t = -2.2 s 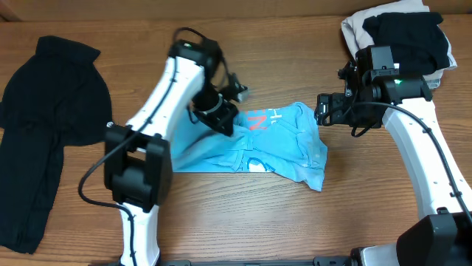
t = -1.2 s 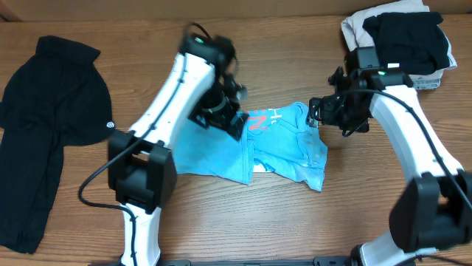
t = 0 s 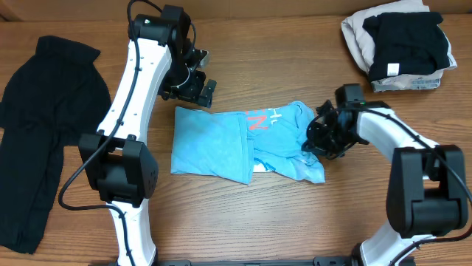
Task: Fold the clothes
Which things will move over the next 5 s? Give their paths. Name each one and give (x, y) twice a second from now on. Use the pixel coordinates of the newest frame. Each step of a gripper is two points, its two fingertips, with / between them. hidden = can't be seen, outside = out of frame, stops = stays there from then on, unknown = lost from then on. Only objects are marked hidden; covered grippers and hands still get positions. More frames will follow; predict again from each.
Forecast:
light blue printed T-shirt: (246, 143) (281, 138) (263, 138) (244, 139) (240, 140) (242, 139) (255, 134) (280, 124) (280, 124) (299, 124) (313, 124)
robot's left gripper: (176, 97)/(209, 105) (135, 96)/(171, 99) (127, 93)/(163, 95) (128, 93)/(163, 95) (149, 87)/(181, 89) (163, 84)/(195, 89) (164, 85)/(196, 89) (169, 83)/(200, 89) stops
robot's right gripper: (306, 149)/(306, 150) (349, 127)/(350, 128) (272, 120)/(273, 120) (221, 141)/(253, 132) (262, 129)/(295, 129) (269, 159)/(298, 159) (298, 123)/(326, 131) (314, 88)/(341, 105) (286, 148)/(319, 155) (321, 142)/(351, 157) (339, 108)/(360, 133)

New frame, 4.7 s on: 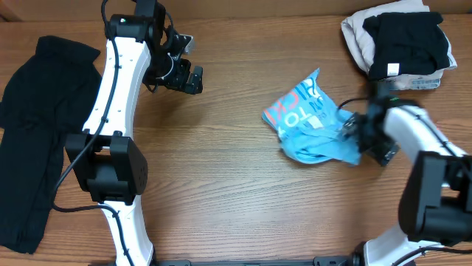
light blue printed T-shirt: (313, 124) (313, 124) (318, 103) (322, 83) (349, 42) (394, 27) (409, 38) (410, 41) (409, 43) (409, 47) (410, 48)
robot's right gripper: (348, 134)/(375, 157) (318, 115)/(342, 137) (319, 132)/(337, 149) (313, 114)/(314, 115) (372, 9)/(373, 10) (423, 3)/(424, 5) (426, 42)/(433, 64) outside (398, 44)/(433, 52) (408, 40)/(443, 52) outside

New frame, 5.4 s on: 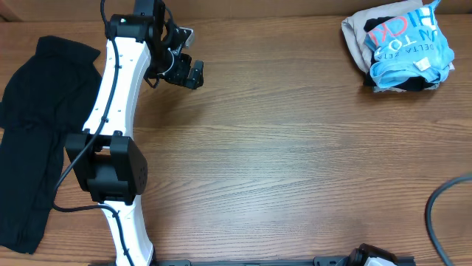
robot's left gripper: (170, 76)/(201, 82) (170, 76)/(201, 82) (170, 76)/(201, 82) (170, 76)/(201, 82) (170, 76)/(201, 82) (170, 76)/(201, 82) (170, 75)/(201, 81) (124, 31)/(174, 55) (104, 88)/(157, 110) (135, 137)/(178, 153) (137, 148)/(177, 160)
robot's right gripper: outside outside (370, 104)/(423, 98) (338, 143)/(380, 136) (328, 153)/(367, 147) stops

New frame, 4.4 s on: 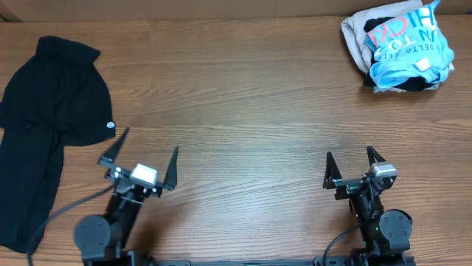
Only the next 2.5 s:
robot's left gripper: (131, 130)/(176, 147) (136, 145)/(178, 158) (136, 152)/(175, 161) stops

